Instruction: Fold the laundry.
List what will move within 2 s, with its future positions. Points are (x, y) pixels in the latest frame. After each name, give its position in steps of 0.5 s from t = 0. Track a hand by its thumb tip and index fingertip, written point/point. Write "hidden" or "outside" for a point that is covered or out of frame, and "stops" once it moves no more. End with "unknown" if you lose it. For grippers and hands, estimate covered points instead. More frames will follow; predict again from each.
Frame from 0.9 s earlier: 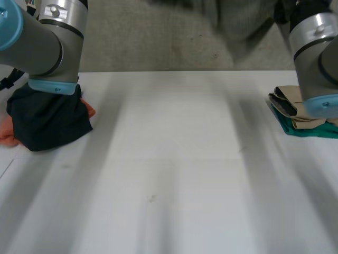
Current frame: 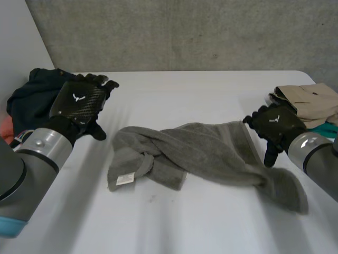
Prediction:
gray towel: (203, 159) (201, 157) (186, 131) (181, 133) (177, 135)
left robot hand: (103, 137)/(117, 85) (105, 164)/(110, 124) (81, 55)/(86, 51) (102, 114)/(110, 95) (119, 160)/(129, 130)
right robot hand: (268, 165)/(244, 121) (240, 129)/(218, 98) (242, 46)/(236, 32) (234, 115)/(221, 94) (227, 170)/(209, 143)

